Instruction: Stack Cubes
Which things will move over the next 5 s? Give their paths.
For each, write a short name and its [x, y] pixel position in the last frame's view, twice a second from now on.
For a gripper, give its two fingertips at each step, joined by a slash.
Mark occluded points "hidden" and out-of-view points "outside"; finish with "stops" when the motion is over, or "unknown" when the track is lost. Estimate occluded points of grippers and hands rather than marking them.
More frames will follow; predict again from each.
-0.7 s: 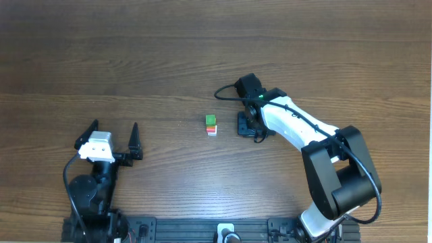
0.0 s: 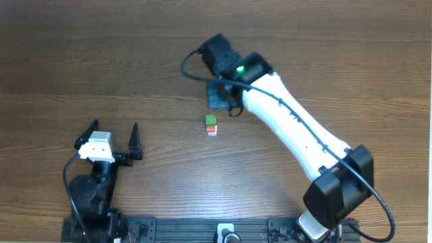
robot's right gripper: [222, 99]/[227, 99] [208, 114]/[213, 113] [210, 117]/[214, 117] [210, 116]/[214, 116] [210, 117]/[215, 117] [205, 117]/[220, 116] [200, 112]/[233, 110] [253, 75]/[285, 79] [302, 74]/[338, 81] [304, 100]/[341, 104] [294, 123]/[329, 123]

